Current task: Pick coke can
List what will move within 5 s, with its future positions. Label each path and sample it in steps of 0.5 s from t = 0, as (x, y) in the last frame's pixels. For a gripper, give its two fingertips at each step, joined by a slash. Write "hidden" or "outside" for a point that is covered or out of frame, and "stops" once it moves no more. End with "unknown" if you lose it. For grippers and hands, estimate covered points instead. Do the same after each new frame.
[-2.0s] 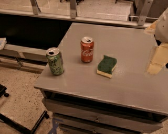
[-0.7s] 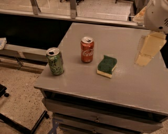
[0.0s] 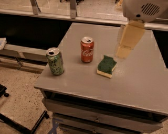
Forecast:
robot gripper: (119, 60)/(115, 10) (106, 60)/(103, 10) (97, 63)/(90, 16) (91, 65)/(83, 21) (86, 65)/(76, 23) (90, 63)/(78, 24) (93, 61)/(80, 24) (99, 57)/(87, 23) (97, 54)/(88, 23) (95, 53)/(88, 24) (93, 56)/(87, 28)

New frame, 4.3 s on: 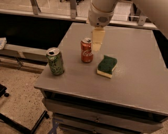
red Coca-Cola can: (87, 50) (87, 50) (87, 50) (87, 50) (87, 51) (88, 51) (90, 50) (92, 48) (98, 46) (108, 44) (115, 42)
robot gripper: (96, 52)/(88, 23) (93, 55)/(87, 27) (91, 58)/(87, 31) (89, 61)/(86, 35) (88, 60)/(86, 41) (87, 58)/(86, 46) (90, 57)/(88, 44) (92, 55)/(89, 42) (98, 54)/(94, 39) (108, 52)/(104, 36) (115, 51)/(111, 33)

